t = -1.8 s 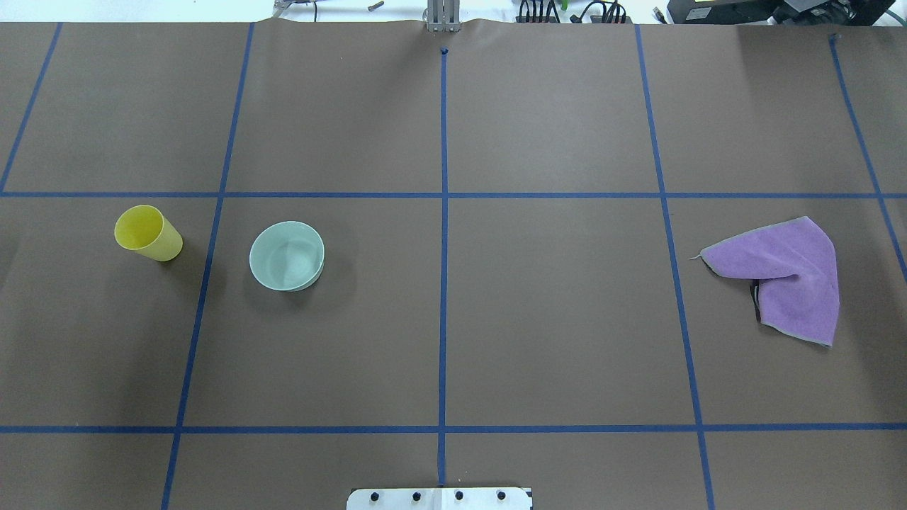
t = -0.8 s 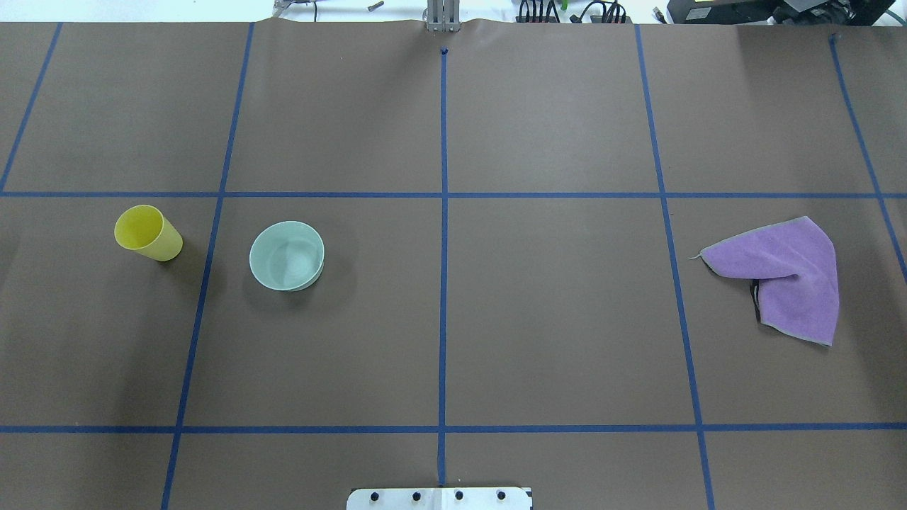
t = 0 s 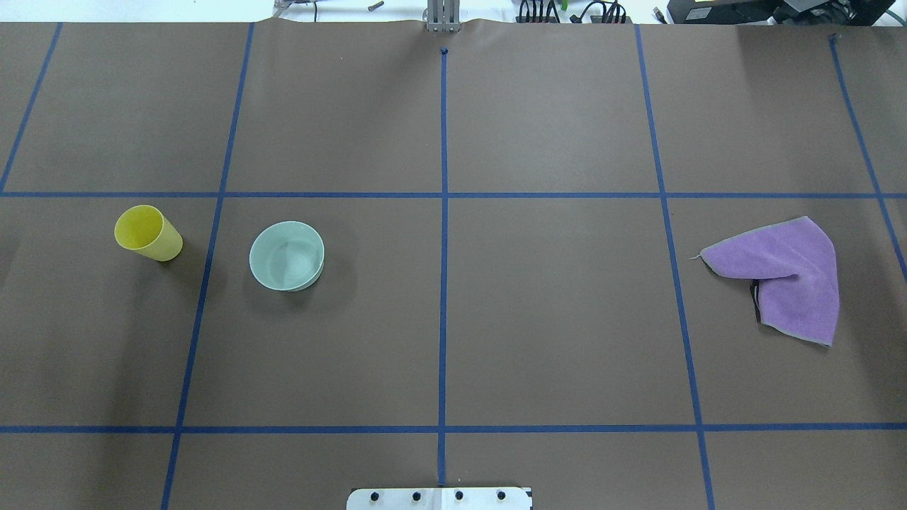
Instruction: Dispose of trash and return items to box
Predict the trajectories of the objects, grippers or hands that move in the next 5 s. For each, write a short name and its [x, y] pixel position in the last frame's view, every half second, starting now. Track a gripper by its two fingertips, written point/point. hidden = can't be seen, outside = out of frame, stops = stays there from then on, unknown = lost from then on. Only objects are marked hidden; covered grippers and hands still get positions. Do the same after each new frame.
yellow cup: [147, 232] [147, 232] [147, 232] [147, 232] [147, 232] [147, 232] [144, 230] [94, 226] [9, 221] hidden hidden
robot's left gripper: outside outside outside outside/[53, 171] [80, 225]/[130, 212] [102, 247]/[150, 236] [124, 249]/[142, 245] [91, 219]/[92, 218] outside outside outside

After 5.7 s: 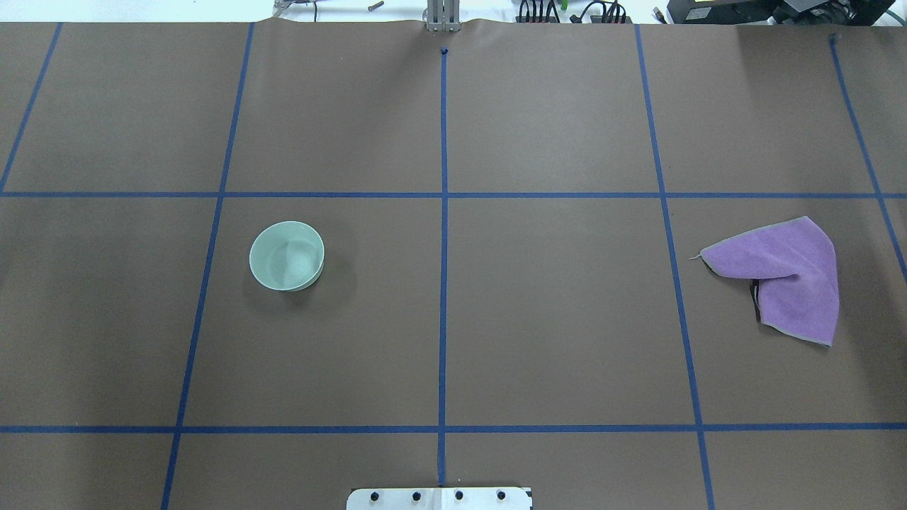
purple cloth: [784, 275] [784, 275] [784, 275] [784, 275] [784, 275] [784, 275] [784, 275] [784, 275] [784, 275] [786, 276] [799, 263]
robot's right gripper: outside outside outside outside outside outside [895, 232]/outside [806, 252]/[857, 258] [781, 273]/[832, 274] [769, 267]/[812, 267] [789, 272]/[792, 272]

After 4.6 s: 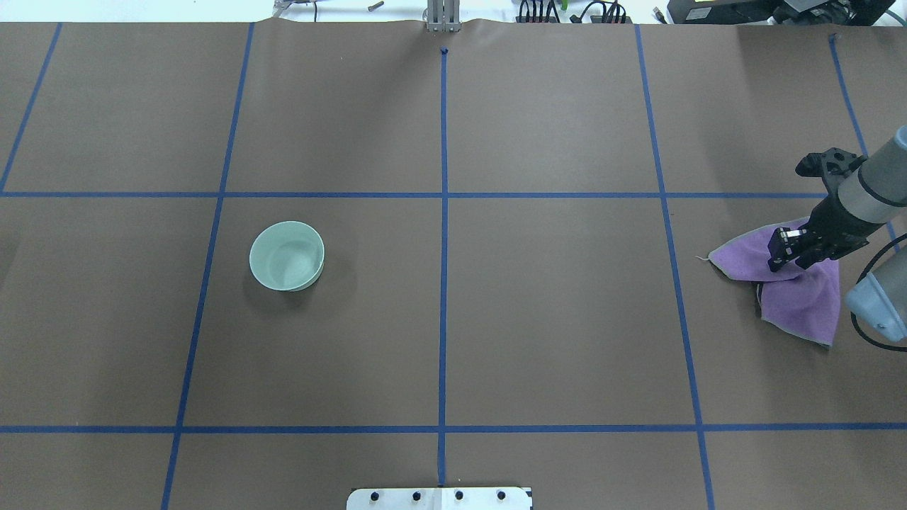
pale green bowl: [286, 256] [286, 256] [286, 256] [286, 256] [289, 254] [294, 249] [299, 244] [276, 210] [243, 168] [143, 108] [9, 92]
purple cloth: [787, 276] [803, 259] [820, 243] [865, 224] [901, 213] hidden hidden hidden hidden hidden hidden
robot's left gripper: outside outside [35, 184]/[91, 168] [158, 230]/[210, 215] [216, 259]/[266, 245] [252, 266]/[295, 253] [276, 260]/[278, 260] [274, 249]/[275, 249] [226, 191]/[227, 191] [113, 123]/[114, 122] outside
robot's right gripper: [772, 268]/[806, 268] [790, 270]/[792, 270] [818, 238]/[820, 239] [902, 201]/[904, 201] outside outside outside outside outside outside outside

